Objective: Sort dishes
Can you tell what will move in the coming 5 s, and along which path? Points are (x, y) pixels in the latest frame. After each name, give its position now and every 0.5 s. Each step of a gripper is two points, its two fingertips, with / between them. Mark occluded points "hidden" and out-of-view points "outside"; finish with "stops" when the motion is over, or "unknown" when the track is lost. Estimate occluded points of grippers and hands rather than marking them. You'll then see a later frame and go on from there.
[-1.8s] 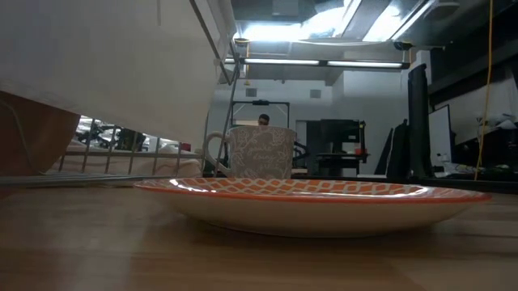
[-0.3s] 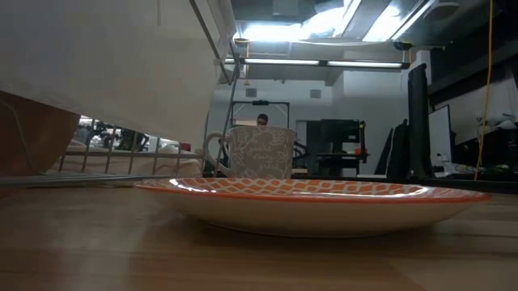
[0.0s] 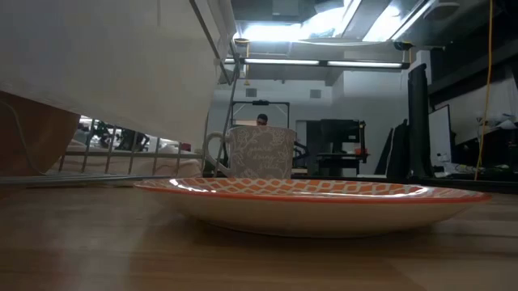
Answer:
blue striped plate: hidden hidden hidden hidden hidden hidden hidden hidden (82, 59) (81, 80) (61, 97)

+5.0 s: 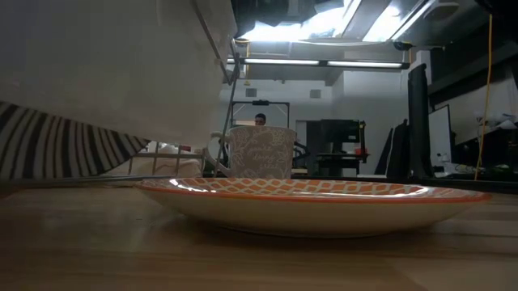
blue striped plate: (61, 97) (61, 98) (59, 102) (53, 108) (47, 114) (42, 118) (37, 121) (34, 121) (32, 122) (27, 122) (27, 122)

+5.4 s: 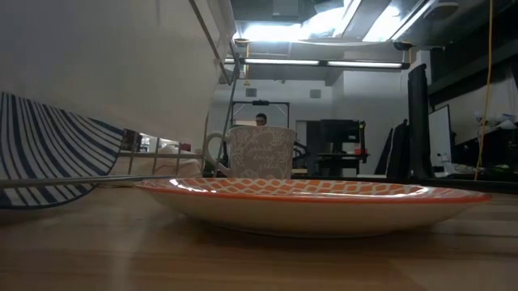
orange patterned plate: (312, 205) (312, 205) (312, 205) (312, 205) (312, 205) (312, 205) (311, 206) (311, 206) (301, 207) (293, 208) (288, 209)
right gripper: outside outside outside outside outside (447, 147)/(478, 178) (443, 174)/(475, 205) (419, 168)/(441, 201) (401, 166)/(421, 201) (392, 173)/(413, 203) (388, 181)/(410, 205)

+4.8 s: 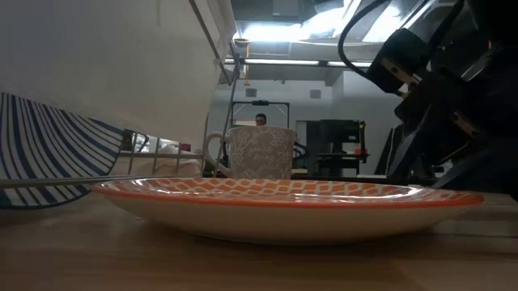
orange patterned plate: (288, 209) (268, 205) (236, 199) (215, 185) (217, 170) (273, 168) (381, 166) (394, 158) (385, 154) (373, 148) (358, 126)
left gripper: outside outside outside outside outside outside outside outside outside (352, 44)/(347, 60) (354, 76)/(343, 87)
right gripper: (388, 178)/(410, 205) (376, 178)/(395, 198) (355, 172)/(371, 188) (358, 164)/(366, 182) (373, 154)/(378, 174) (414, 141)/(416, 164) (458, 126)/(451, 142) (457, 120)/(454, 132) (446, 116)/(447, 127) (433, 112)/(437, 121) (420, 93)/(425, 102)

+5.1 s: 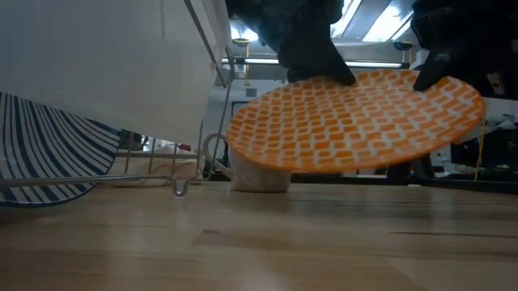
orange patterned plate: (355, 122) (351, 122) (354, 133) (372, 116) (370, 84) (361, 51) (314, 29) (320, 6) (329, 3) (337, 0) (336, 0)
left gripper: (354, 82)/(342, 93) (338, 86)/(331, 90) (339, 85)/(333, 88) (348, 67)/(341, 71) (344, 44)/(337, 47) (337, 20)/(331, 23) outside outside outside outside outside
right gripper: (418, 89)/(422, 98) (411, 87)/(417, 96) (411, 82)/(432, 101) (423, 50)/(453, 79) outside outside outside outside outside outside outside

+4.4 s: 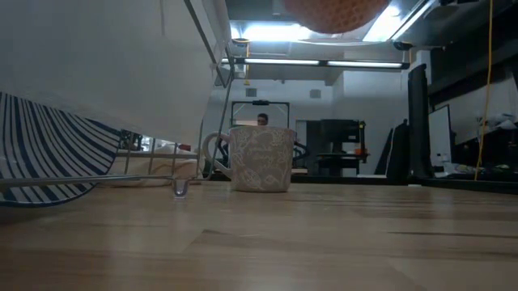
orange patterned plate: (337, 0) (336, 0) (336, 0) (332, 0) (323, 0) (314, 0) (292, 0) (247, 0) hidden hidden hidden

